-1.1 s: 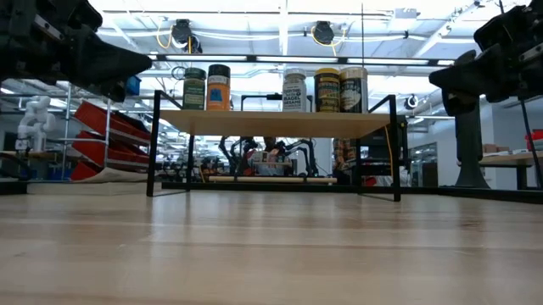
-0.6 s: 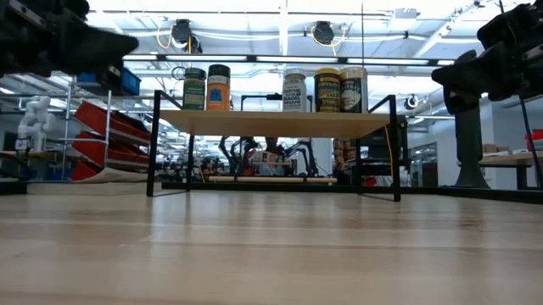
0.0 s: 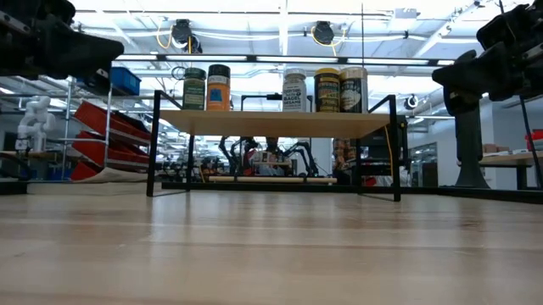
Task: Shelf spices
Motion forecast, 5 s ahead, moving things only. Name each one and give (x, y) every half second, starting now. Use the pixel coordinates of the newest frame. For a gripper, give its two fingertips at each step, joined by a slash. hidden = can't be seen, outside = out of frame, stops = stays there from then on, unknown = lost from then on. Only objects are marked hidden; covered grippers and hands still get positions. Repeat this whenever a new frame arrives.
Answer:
robot's left gripper: (122, 50)/(121, 50) (125, 56)/(125, 56) (128, 66)/(128, 66) stops

